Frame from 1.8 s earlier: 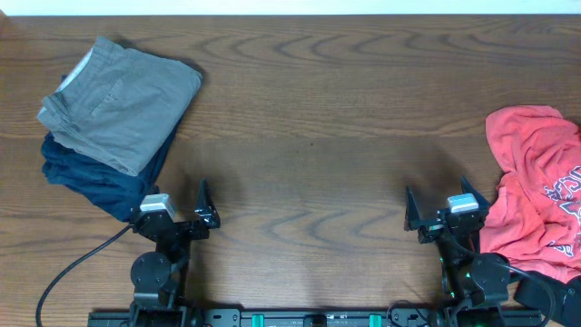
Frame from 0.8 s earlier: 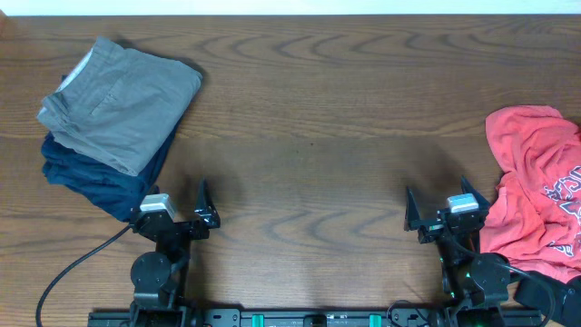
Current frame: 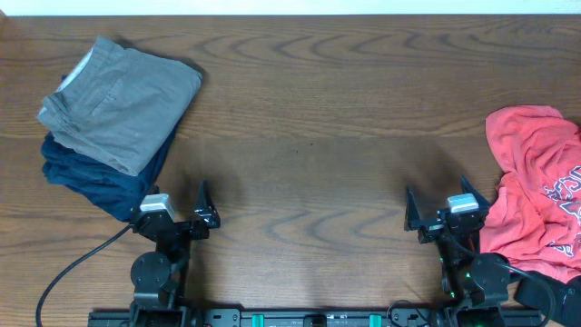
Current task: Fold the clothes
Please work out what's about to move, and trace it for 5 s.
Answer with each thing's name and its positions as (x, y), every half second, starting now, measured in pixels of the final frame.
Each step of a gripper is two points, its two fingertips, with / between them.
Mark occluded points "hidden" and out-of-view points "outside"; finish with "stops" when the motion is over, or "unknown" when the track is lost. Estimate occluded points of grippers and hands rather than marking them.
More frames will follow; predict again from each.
red printed T-shirt: (539, 193) (539, 193) (539, 193) (539, 193) (539, 193) (539, 193) (539, 193) (539, 193) (539, 193) (539, 177) (515, 157)
black garment with white logo: (543, 245) (543, 245) (543, 245) (543, 245) (543, 245) (543, 245) (541, 245) (539, 245) (538, 245) (525, 234) (520, 229)
robot's left gripper: (159, 187)/(204, 181) (159, 187)/(204, 181) (159, 187)/(204, 181) (159, 187)/(204, 181) (159, 187)/(204, 181) (180, 202)/(221, 198) (179, 200)/(222, 191) (183, 204)/(225, 194) stops
robot's right gripper: (409, 188)/(459, 178) (409, 188)/(459, 178) (409, 188)/(459, 178) (409, 188)/(459, 178) (408, 188)/(458, 179) (417, 193)/(464, 194) (429, 177)/(478, 184) (483, 191)/(522, 215) (495, 199)/(504, 205) (503, 142)/(503, 142) (389, 119)/(389, 119)

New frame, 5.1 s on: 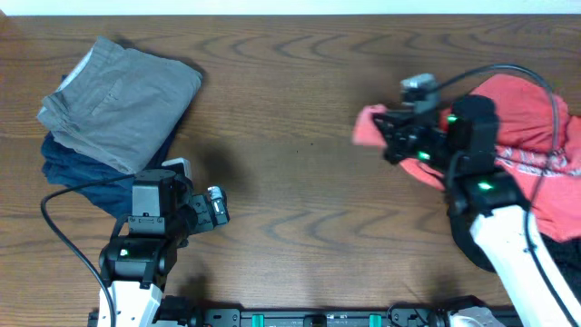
red printed T-shirt: (508, 153) (452, 159) (445, 158) (445, 158) (446, 157) (442, 151) (405, 134) (404, 134) (403, 134) (375, 134) (347, 135)
black garment with white logo: (519, 229) (512, 227) (507, 225) (507, 225) (507, 225) (505, 225) (496, 223) (496, 223) (496, 223) (494, 218) (492, 214)
robot's left gripper: (183, 204)/(225, 194) (182, 200)/(224, 191) (199, 187)/(237, 178) (268, 195)/(302, 184) (328, 204)/(354, 192) (301, 145)/(302, 145) (216, 139)/(235, 124) (286, 173)/(316, 163) (320, 158)/(321, 158) (231, 123)/(232, 122) (229, 189)/(260, 169)
robot's right gripper: (364, 112)/(364, 112) (291, 140)/(310, 130) (431, 153)/(474, 170) (483, 178)/(522, 211) stops

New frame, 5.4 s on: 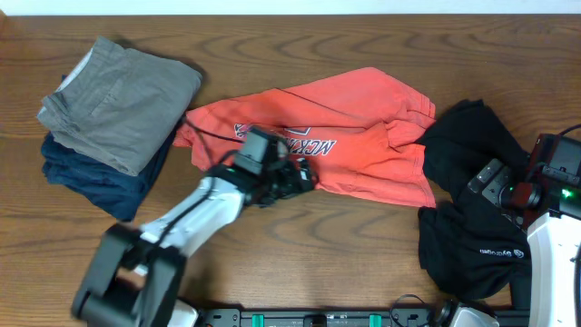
red printed T-shirt: (325, 135) (325, 135) (325, 135) (325, 135) (314, 152) (305, 144) (305, 144) (305, 145) (298, 146) (293, 145) (303, 149)
robot's left gripper: (290, 192)/(324, 180) (343, 194)/(350, 192) (336, 189)/(352, 183) (341, 192)/(342, 192) (282, 218)/(283, 218) (211, 210)/(245, 186) (241, 205)/(276, 190) (267, 194)/(268, 194) (242, 211)/(243, 210) (213, 202)/(214, 202) (211, 207)/(212, 206)
robot's right gripper: (481, 180)/(520, 212) (480, 179)/(519, 212) (480, 179)/(519, 211) (480, 179)/(519, 211) (478, 180)/(518, 212) (465, 182)/(503, 211) (454, 179)/(488, 202) (453, 178)/(486, 201) (433, 179)/(452, 188) (409, 167)/(419, 170) (507, 171)/(522, 186)

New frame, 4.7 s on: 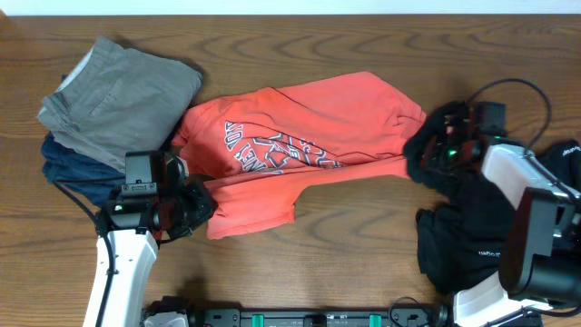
red printed T-shirt: (292, 145) (310, 151) (314, 153) stops
black garment with white logo: (490, 211) (499, 214) (501, 214) (504, 214) (507, 214) (509, 214) (514, 214) (517, 213) (516, 213) (516, 216) (517, 220)
robot's right gripper: (425, 157)/(436, 163) (537, 172)/(553, 192) (455, 160)/(475, 175) (483, 200)/(506, 218) (526, 192)/(546, 218) (455, 188)/(481, 207) (491, 208)/(512, 233) (479, 182)/(499, 207) (473, 193)/(498, 218) (475, 225)/(499, 253) (491, 202)/(511, 235)

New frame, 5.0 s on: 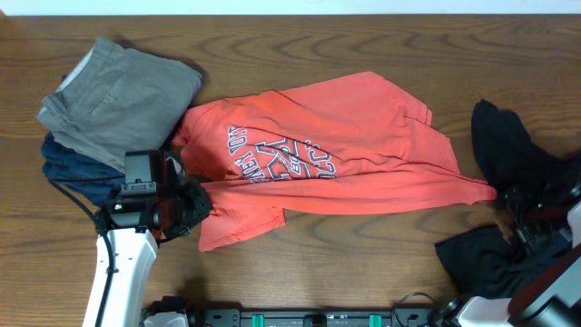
red printed T-shirt: (316, 153) (316, 153) (316, 153) (316, 153) (316, 153) (316, 153) (318, 154) (340, 144) (350, 134) (363, 145) (347, 77)
robot's left gripper: (208, 204)/(209, 204) (208, 205)/(209, 203) (207, 205)/(209, 203) (207, 205)/(210, 203) (207, 205)/(210, 203) (207, 204)/(210, 203) (208, 199)/(208, 199) (189, 154)/(190, 154) (159, 102)/(160, 102) (167, 57)/(168, 56) outside
robot's right gripper: (491, 202)/(511, 235) (480, 184)/(500, 208) (476, 191)/(493, 212) (481, 190)/(490, 203) (481, 188)/(489, 201) (486, 197)/(486, 197) (501, 185)/(501, 185) (547, 149)/(547, 149) outside outside outside

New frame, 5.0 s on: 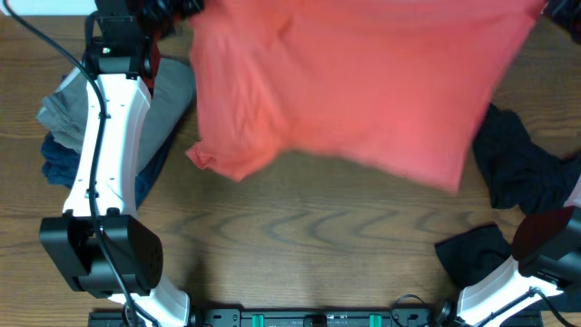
red printed T-shirt: (347, 77) (348, 97) (348, 117) (345, 131) (341, 130) (337, 120) (336, 115) stops
robot's left gripper: outside outside (231, 146)/(232, 146) (223, 218)/(224, 217) (206, 196)/(207, 196) (209, 163)/(210, 162) (210, 149)/(210, 148) (213, 146)/(214, 145) (213, 141)/(214, 141) stops
robot's right gripper: outside outside (520, 146)/(520, 146) (508, 199)/(508, 199) (522, 186)/(522, 186) (506, 143)/(506, 143) (509, 131)/(509, 131) (488, 132)/(488, 132) (478, 122)/(478, 122) (466, 117)/(479, 127) (521, 143)/(521, 143)

